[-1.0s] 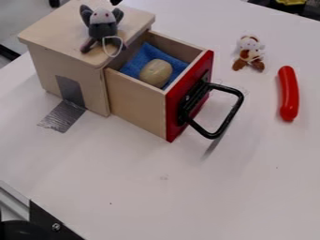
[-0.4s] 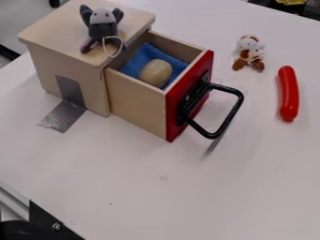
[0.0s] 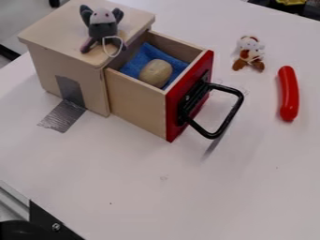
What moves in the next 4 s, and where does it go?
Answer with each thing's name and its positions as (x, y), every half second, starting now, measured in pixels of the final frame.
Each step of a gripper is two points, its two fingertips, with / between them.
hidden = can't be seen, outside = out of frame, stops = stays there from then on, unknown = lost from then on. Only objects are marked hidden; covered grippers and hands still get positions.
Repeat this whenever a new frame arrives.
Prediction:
gray plush mouse: (102, 29) (102, 29) (102, 29) (101, 27) (101, 24) hidden hidden hidden (222, 51)
black robot gripper: outside (69, 9)/(102, 18) (69, 30)/(101, 40) (78, 43)/(97, 49) (85, 45)/(93, 48) outside outside outside (208, 53)/(219, 56)

